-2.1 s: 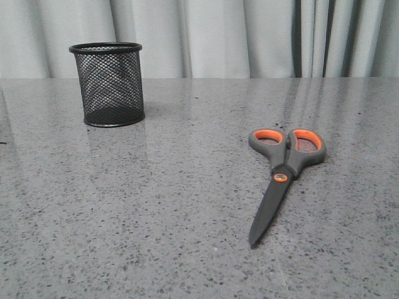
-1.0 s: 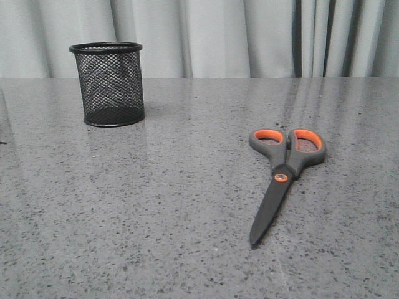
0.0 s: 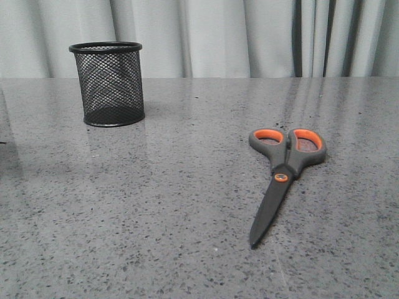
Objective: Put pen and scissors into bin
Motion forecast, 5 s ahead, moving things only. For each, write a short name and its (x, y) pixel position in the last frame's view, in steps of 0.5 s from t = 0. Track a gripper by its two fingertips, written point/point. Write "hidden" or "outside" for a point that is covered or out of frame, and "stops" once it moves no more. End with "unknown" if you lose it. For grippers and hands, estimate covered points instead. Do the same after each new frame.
pink pen: hidden hidden hidden (20, 1) (122, 3) (124, 36) (92, 70) (113, 73) stops
robot's left gripper: outside/(4, 33) (25, 126)/(49, 117) (22, 146)/(45, 140) outside outside (166, 10)/(173, 8) outside outside stops
robot's right gripper: outside outside outside outside outside outside outside outside (275, 124)/(334, 135) (255, 159)/(313, 171) (279, 171)/(301, 175)

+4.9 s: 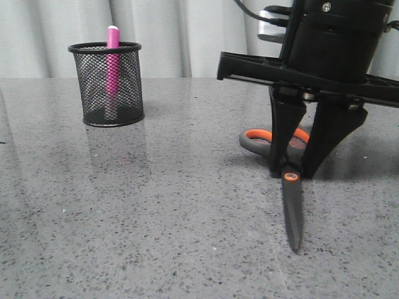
pink pen: (113, 73) (113, 73) (113, 73) (116, 73) (122, 72) stops
grey and orange scissors: (287, 173) hidden (104, 11) (104, 35) (87, 47) (82, 50) stops
robot's right gripper: (280, 176)/(302, 180) outside outside (103, 17)/(117, 17) outside outside outside stops

